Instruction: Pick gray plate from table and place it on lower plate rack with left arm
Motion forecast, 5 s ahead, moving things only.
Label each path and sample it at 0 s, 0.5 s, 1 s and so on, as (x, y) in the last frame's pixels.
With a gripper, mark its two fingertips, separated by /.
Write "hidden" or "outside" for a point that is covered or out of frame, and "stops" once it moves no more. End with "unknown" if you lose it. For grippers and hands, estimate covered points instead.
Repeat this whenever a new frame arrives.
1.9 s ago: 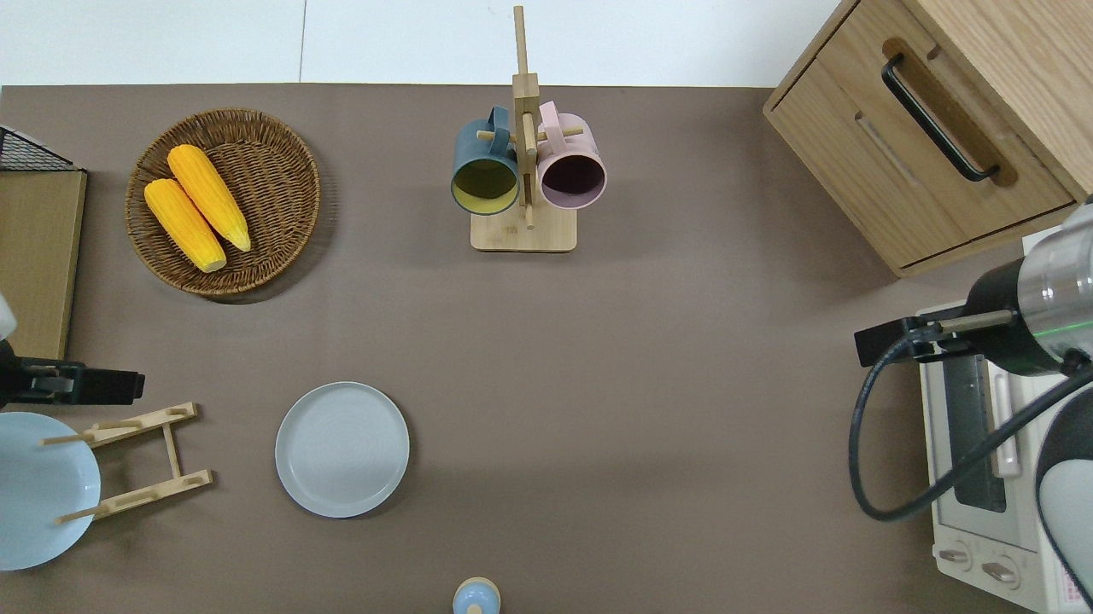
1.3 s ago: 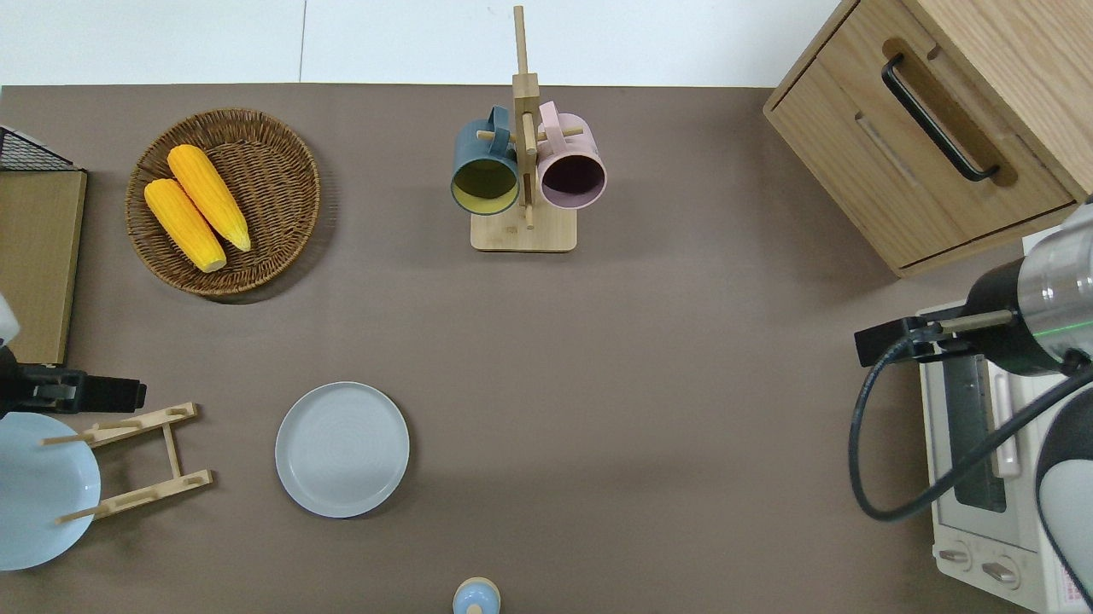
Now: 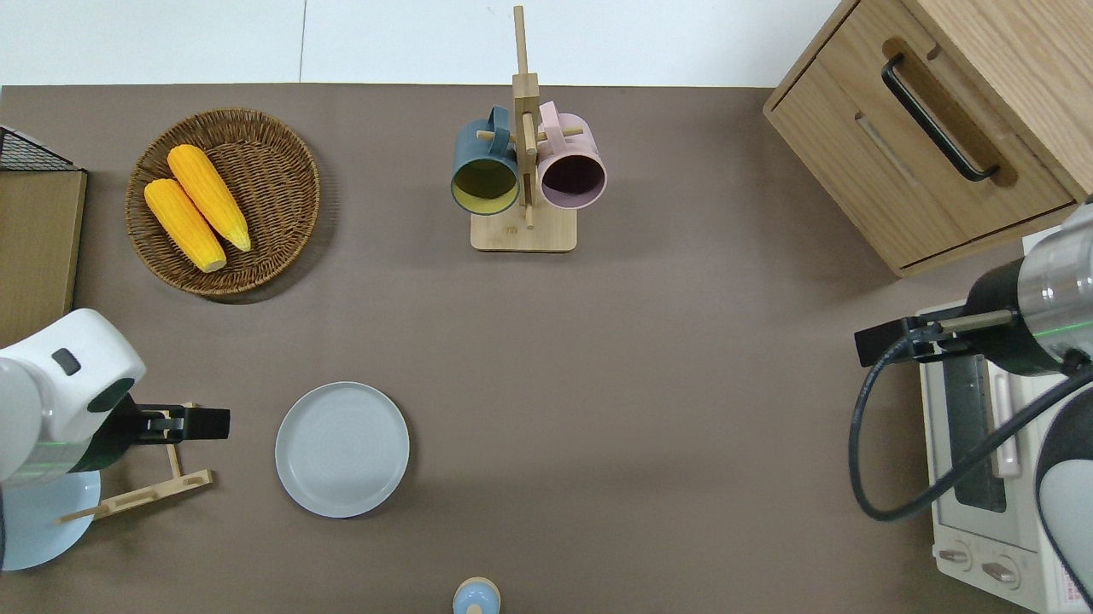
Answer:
gray plate: (342, 449) (342, 449) (342, 449) (342, 449) (343, 449) (349, 449) (350, 448) (345, 447) (333, 451) (308, 458) (267, 463)
robot's left gripper: (254, 437)/(179, 440) (280, 446)/(212, 449) (295, 454)/(229, 458) (307, 453)/(244, 456) (319, 449)/(259, 452) (306, 449)/(281, 450) (296, 447)/(291, 448) (289, 449)/(287, 449) (268, 452)/(265, 452) (233, 459)/(230, 459) (150, 468)/(147, 468)

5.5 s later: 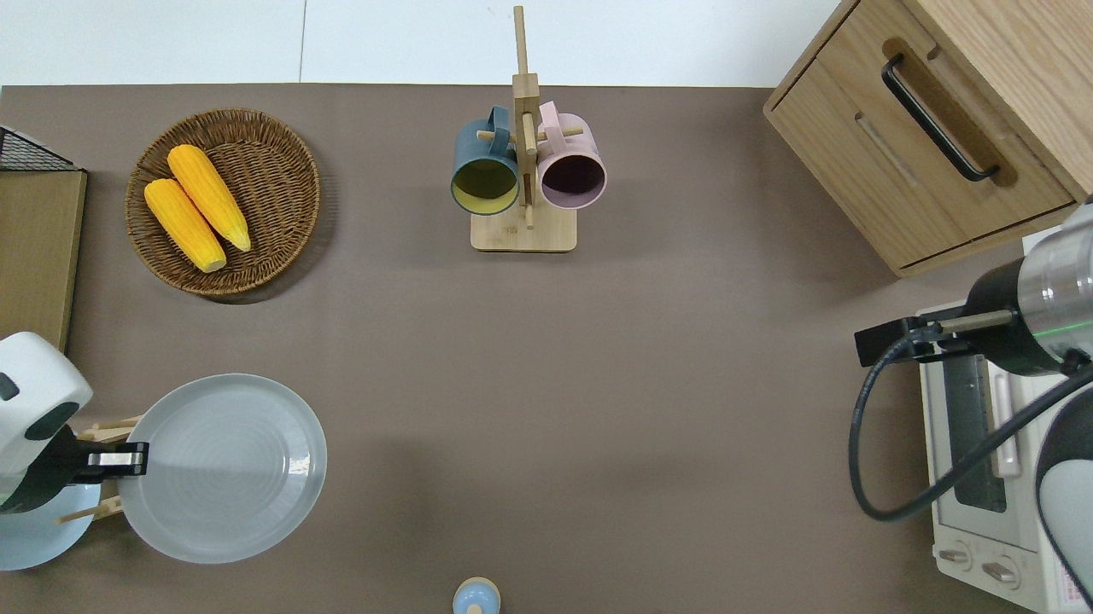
gray plate: (224, 467) (148, 467) (72, 466) (67, 464) (87, 463) hidden hidden hidden hidden (121, 462) (121, 462)
robot's left gripper: (36, 476)/(32, 477) outside outside outside outside (19, 493)/(15, 494) (68, 482)/(64, 483) (88, 470)/(57, 479) (122, 449)/(33, 476) (160, 406)/(63, 439) (233, 383)/(132, 407)

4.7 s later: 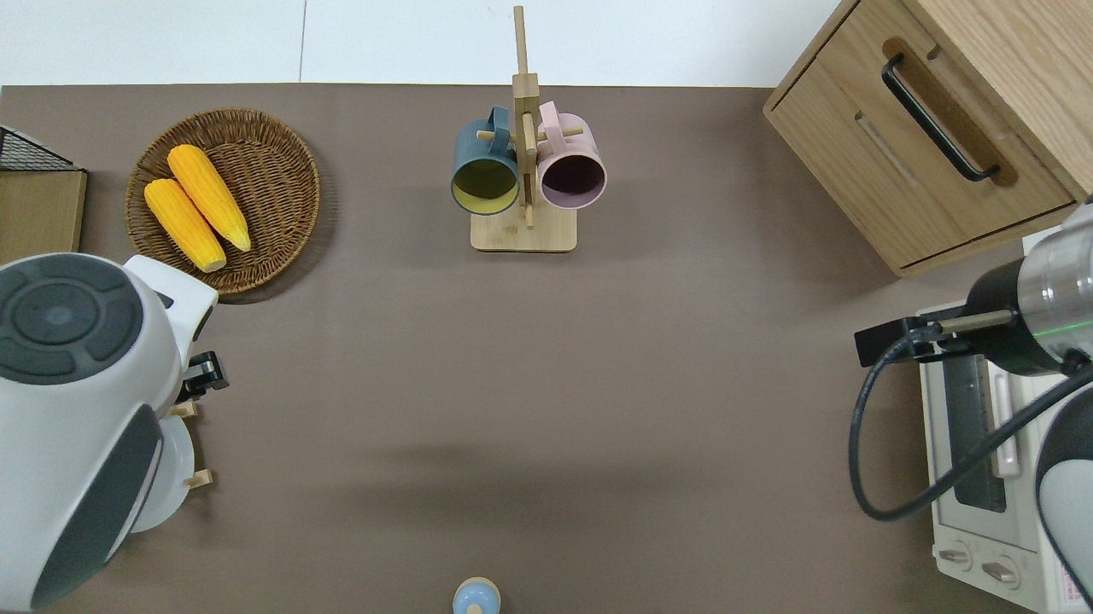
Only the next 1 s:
robot's left gripper: (190, 394)/(88, 426) (245, 377)/(145, 388) (196, 376)/(97, 374)

